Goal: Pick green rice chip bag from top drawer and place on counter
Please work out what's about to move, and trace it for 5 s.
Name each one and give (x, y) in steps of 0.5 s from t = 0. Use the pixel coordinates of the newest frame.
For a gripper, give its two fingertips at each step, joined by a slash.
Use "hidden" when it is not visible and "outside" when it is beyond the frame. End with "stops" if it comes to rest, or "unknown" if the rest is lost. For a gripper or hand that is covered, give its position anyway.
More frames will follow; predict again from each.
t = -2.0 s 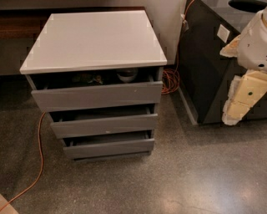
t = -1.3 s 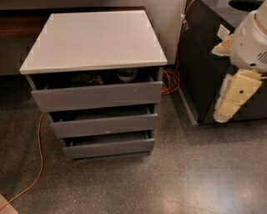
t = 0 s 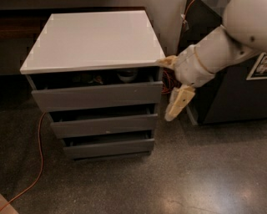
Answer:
robot gripper: (157, 62)/(168, 119) (141, 67)/(155, 118) (132, 71)/(148, 119) (127, 75)/(144, 120) (123, 80)/(139, 122) (122, 82)/(138, 120) (121, 83)/(137, 118) (120, 81)/(135, 115) (117, 79)/(131, 112) (114, 79)/(128, 111) (113, 81)/(123, 107)

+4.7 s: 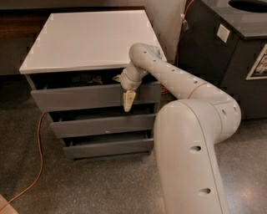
green rice chip bag: (91, 77) (91, 78) (91, 79) (91, 82) (91, 84) (90, 88) stops
gray drawer: (97, 89) (97, 90) (96, 91) (96, 94) (96, 97) (96, 100) stops
white bowl: (127, 74) (127, 74) (127, 75) hidden hidden (128, 84) stops
robot gripper: (113, 79)/(127, 110) (113, 83)/(122, 105) (113, 87)/(117, 99) (112, 90)/(115, 101) (111, 94)/(113, 103) (108, 99)/(111, 105) (108, 100)/(111, 107) (108, 100)/(111, 108) (108, 100)/(111, 108) (107, 97)/(113, 113) (110, 81)/(121, 120)

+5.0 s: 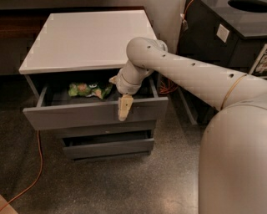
green rice chip bag: (91, 89) (91, 89) (91, 89) (91, 89) (91, 89) (91, 90) (91, 92) (90, 95) (90, 99) (90, 102) (90, 104)
gray drawer: (97, 102) (97, 102) (97, 102) (97, 102) (97, 102) (97, 103) (97, 105) (97, 108) (96, 111) (96, 114) (96, 116)
white bowl: (129, 86) (129, 86) (129, 86) (129, 86) (129, 86) (129, 87) (129, 89) (130, 92) (131, 95) (131, 99) (131, 101)
robot gripper: (110, 81)/(121, 120) (114, 88)/(120, 109) (117, 91)/(120, 103) (118, 94)/(120, 99) (118, 96)/(120, 99) (117, 98)/(119, 101) (115, 102)/(117, 105) (112, 106)/(114, 109) (109, 111)/(111, 115) (104, 116)/(105, 119) (97, 120)/(99, 123)

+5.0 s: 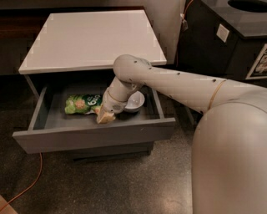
robot gripper: (97, 120)/(99, 123) (96, 115)/(98, 119) (95, 111)/(98, 116) (94, 105)/(97, 114) (93, 98)/(97, 117) (91, 91)/(96, 120) (89, 91)/(96, 120) (90, 93)/(95, 118) (91, 98)/(95, 114) (92, 102)/(94, 110) (90, 101)/(92, 107)

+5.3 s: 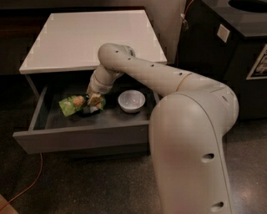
green rice chip bag: (82, 104) (77, 100) (76, 92) (78, 82) (81, 74) (86, 68) (90, 61) (92, 51) (91, 43) (91, 37) (90, 35)
robot gripper: (87, 98)/(89, 105) (82, 92)/(85, 99) (82, 83)/(86, 90) (85, 73)/(88, 80) (89, 65)/(92, 72) (93, 59)/(97, 65) (97, 52)/(101, 59) (99, 43)/(103, 48) (99, 36)/(102, 41) (98, 29)/(101, 34) (95, 19)/(97, 23)

